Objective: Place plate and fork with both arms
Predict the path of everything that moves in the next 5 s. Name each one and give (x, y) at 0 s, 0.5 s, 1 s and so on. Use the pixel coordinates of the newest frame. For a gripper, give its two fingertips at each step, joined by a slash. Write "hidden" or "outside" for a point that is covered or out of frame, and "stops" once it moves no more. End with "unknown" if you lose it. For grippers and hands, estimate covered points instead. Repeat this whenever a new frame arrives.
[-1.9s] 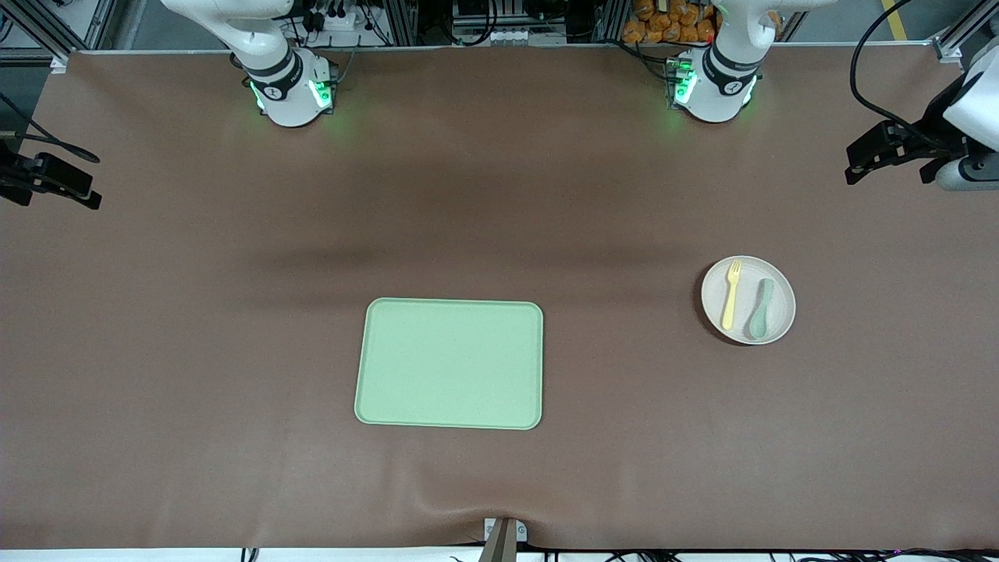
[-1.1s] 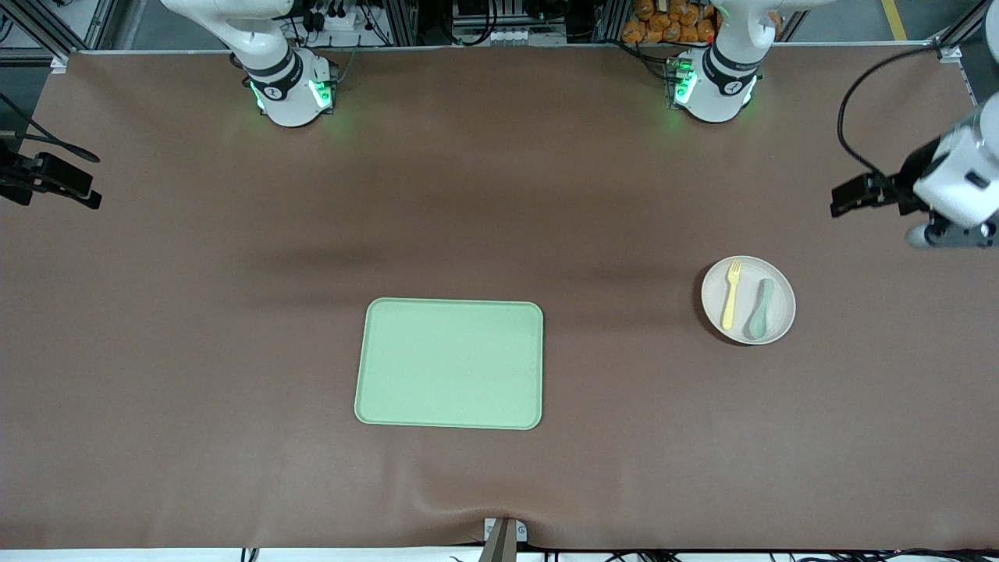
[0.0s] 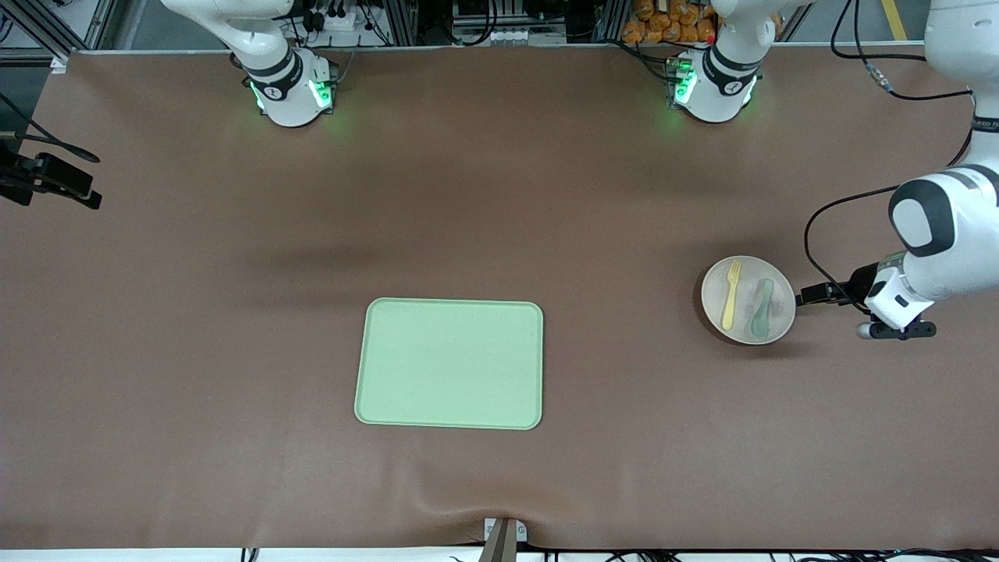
round beige plate: (748, 300) (748, 300) (748, 300) (748, 300) (748, 301) (749, 301) (707, 300) (629, 316) (552, 347) (512, 366) (495, 372)
yellow fork: (730, 295) (730, 295) (730, 295) (730, 295) (731, 295) (732, 295) (693, 294) (621, 312) (544, 342) (504, 362) (488, 367)
pale green spoon: (762, 309) (762, 309) (762, 309) (762, 309) (763, 310) (763, 311) (723, 311) (646, 330) (571, 358) (531, 372) (514, 375)
robot's left gripper: (799, 302)/(837, 301) (791, 300)/(827, 302) (782, 299)/(814, 302) (781, 302)/(800, 304) (785, 303)/(791, 303) (787, 303)/(789, 303) (748, 305)/(749, 306) (675, 326)/(677, 326) (583, 344)/(585, 344) (550, 359)/(552, 358) (536, 358)/(538, 358)

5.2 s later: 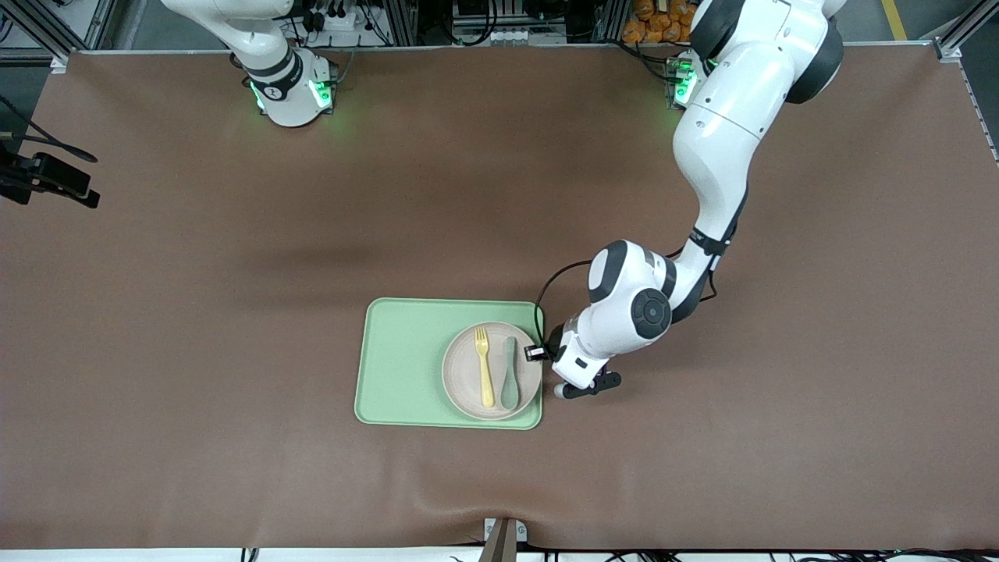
robot's left gripper: (531, 356)/(533, 356) (526, 352)/(528, 351) (516, 354)/(531, 351) (510, 346)/(551, 341) (617, 303)/(670, 303) (763, 273)/(823, 272) (806, 231)/(869, 228) stops
robot's right gripper: (31, 198)/(95, 202) (31, 198)/(95, 202) (31, 198)/(95, 202) (31, 198)/(95, 202) (31, 198)/(95, 202) (31, 198)/(95, 202) (51, 210)/(111, 210) (165, 283)/(218, 272) (284, 327)/(335, 323) (398, 349)/(445, 349) (429, 359)/(466, 360)

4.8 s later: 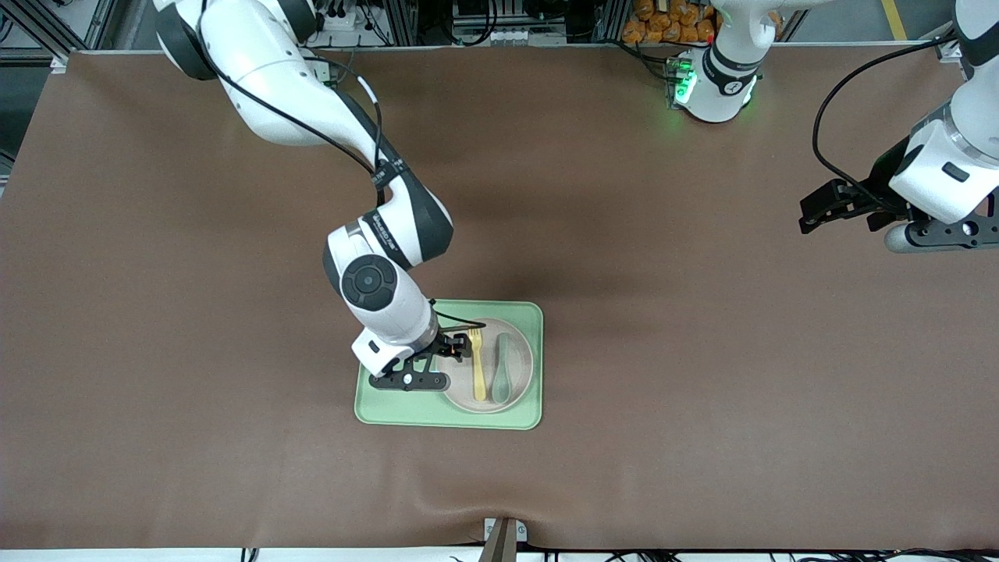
yellow fork: (478, 361) (478, 361) (478, 361) (478, 361) (468, 366) (451, 375) (433, 384) (419, 383) (407, 376) stops
robot's right gripper: (418, 357)/(458, 357) (441, 357)/(476, 357) (458, 354)/(486, 352) (459, 361)/(484, 359) (469, 358)/(485, 356) (470, 360)/(477, 360) (456, 370)/(462, 370) (399, 379)/(406, 379) (396, 370)/(403, 370) (388, 368)/(409, 368) (328, 371)/(375, 376)

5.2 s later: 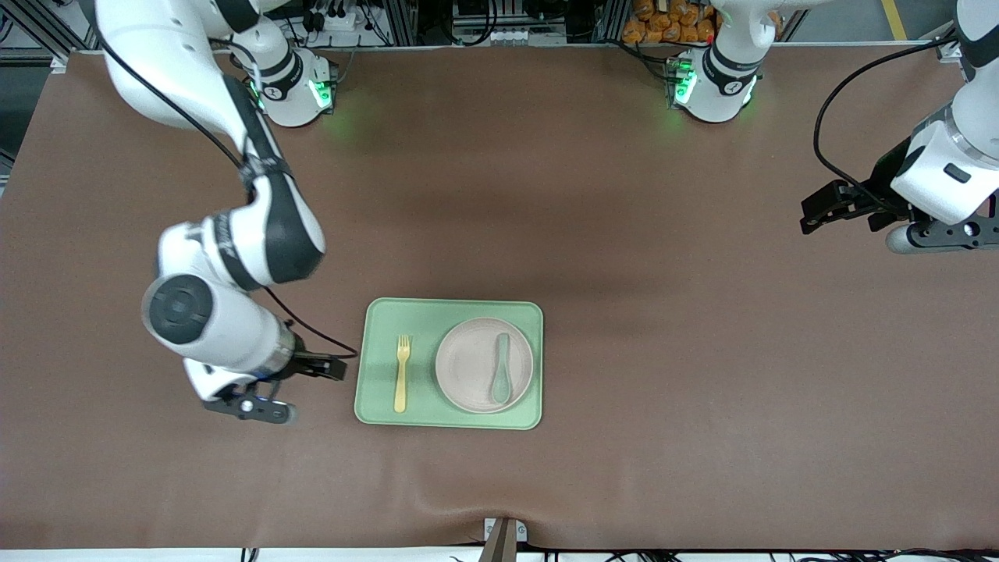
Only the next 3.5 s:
robot's left gripper: (805, 229)/(867, 226) (805, 229)/(867, 226) (805, 229)/(867, 226) (806, 229)/(867, 226) (806, 229)/(868, 226) (821, 227)/(885, 230) (833, 215)/(898, 218) (843, 203)/(913, 206)
robot's right gripper: (284, 365)/(333, 374) (160, 325)/(215, 338) (108, 251)/(165, 262) (75, 221)/(136, 228) (69, 223)/(130, 229) stops

